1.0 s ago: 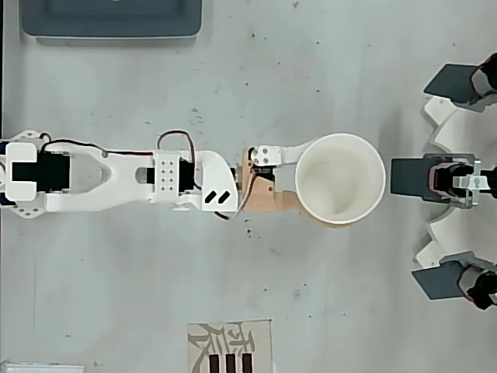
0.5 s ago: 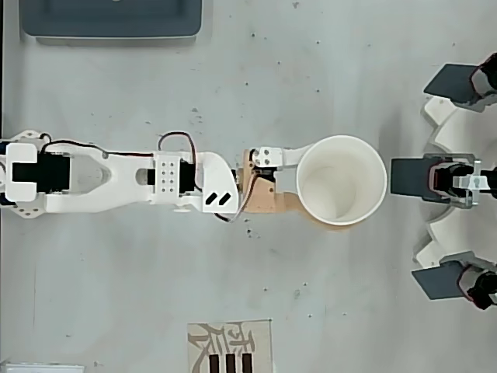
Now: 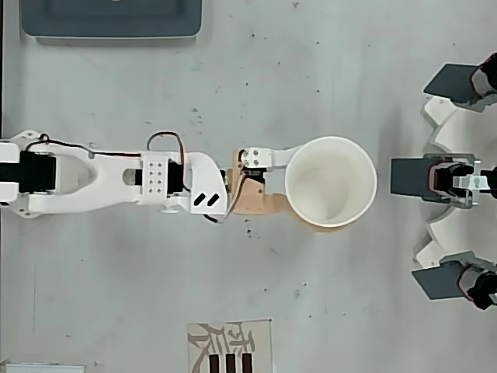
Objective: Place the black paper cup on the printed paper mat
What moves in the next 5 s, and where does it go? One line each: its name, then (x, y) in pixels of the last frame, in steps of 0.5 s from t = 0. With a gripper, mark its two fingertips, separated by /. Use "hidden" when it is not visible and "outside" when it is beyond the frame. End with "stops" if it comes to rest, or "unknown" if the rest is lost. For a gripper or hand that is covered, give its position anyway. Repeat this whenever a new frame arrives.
black paper cup with white interior: (329, 183) (286, 182) (239, 202) (217, 248) (195, 293) (189, 352) (208, 371) (222, 371) (227, 371) stops
gripper: (331, 190)/(331, 182) (289, 189)/(289, 182) (244, 210)/(245, 203) (220, 235)/(222, 229) (199, 293)/(202, 288) (193, 351)/(197, 346) outside outside outside outside outside/(243, 370)

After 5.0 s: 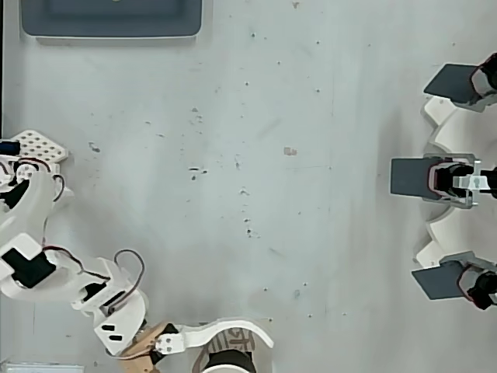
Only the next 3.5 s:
gripper: outside/(243, 370) outside/(220, 345) (171, 340)/(209, 293) (195, 280)/(215, 235) (234, 216)/(238, 184) (278, 195)/(280, 161) (318, 194)/(319, 165) (341, 195)/(341, 179)

